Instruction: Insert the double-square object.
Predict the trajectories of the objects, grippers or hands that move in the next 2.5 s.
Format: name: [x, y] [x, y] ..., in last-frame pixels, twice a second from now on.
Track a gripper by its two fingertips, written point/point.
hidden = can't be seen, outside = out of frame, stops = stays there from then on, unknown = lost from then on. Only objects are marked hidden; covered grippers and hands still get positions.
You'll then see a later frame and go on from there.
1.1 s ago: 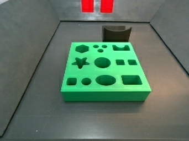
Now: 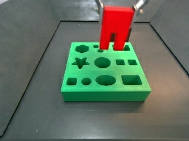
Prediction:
red double-square peg: [116, 26] [119, 39] [122, 44] [127, 47] [131, 50] [129, 55]
robot gripper: [100, 25]/[131, 27] [106, 38]/[133, 40] [108, 42]/[135, 44] [114, 45]/[141, 46] [118, 48]/[144, 49] [117, 53]/[141, 54]

